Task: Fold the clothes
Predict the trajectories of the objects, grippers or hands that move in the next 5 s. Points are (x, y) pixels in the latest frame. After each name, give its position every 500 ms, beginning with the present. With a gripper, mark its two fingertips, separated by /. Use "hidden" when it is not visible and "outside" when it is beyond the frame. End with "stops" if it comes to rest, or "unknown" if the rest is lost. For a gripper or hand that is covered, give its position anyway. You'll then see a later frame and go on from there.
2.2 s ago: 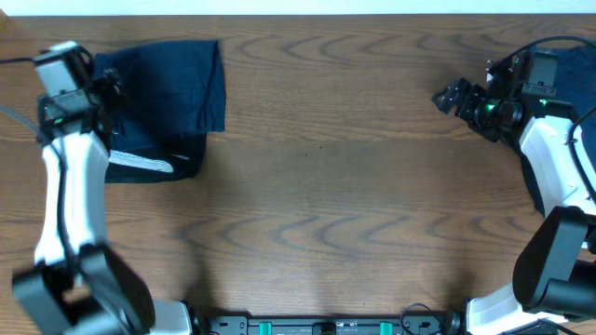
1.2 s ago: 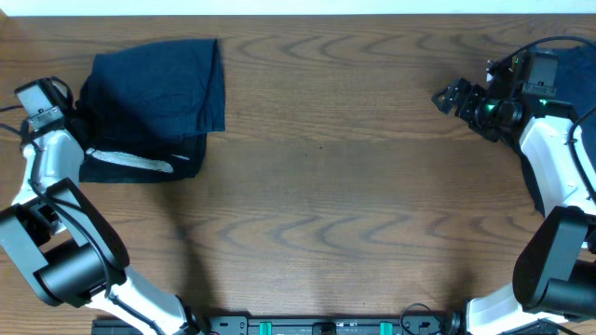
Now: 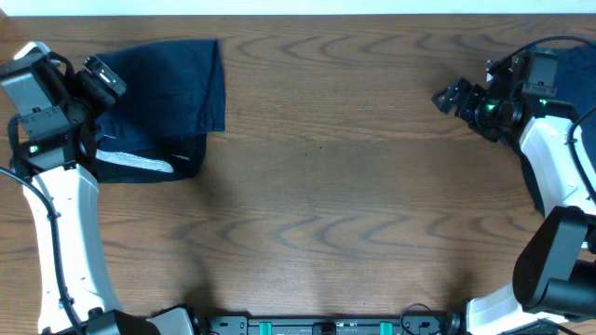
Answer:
robot's left gripper: (65, 105)/(103, 71) (65, 105)/(103, 71) (65, 105)/(103, 71) (65, 105)/(103, 71) (65, 105)/(103, 71) (65, 105)/(103, 71) (65, 105)/(103, 71) (65, 105)/(103, 71) (65, 105)/(103, 71) (65, 105)/(103, 71) (80, 132)/(118, 98)
robot's right gripper: (435, 97)/(466, 118) (435, 97)/(466, 118) (450, 44)/(494, 56) (475, 112)/(540, 108) (456, 171)/(511, 169) (438, 182)/(487, 183) (434, 187)/(485, 185) stops

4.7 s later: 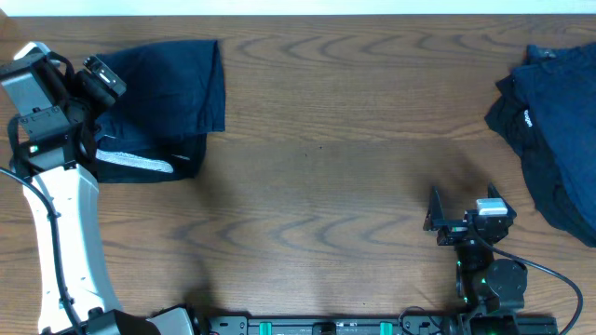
robot's left gripper: (65, 105)/(103, 71) (85, 134)/(129, 101) (129, 160)/(178, 140) (152, 185)/(194, 170) (157, 192)/(198, 178) (156, 193)/(198, 180) (160, 194)/(205, 185) (163, 190)/(212, 188) stops

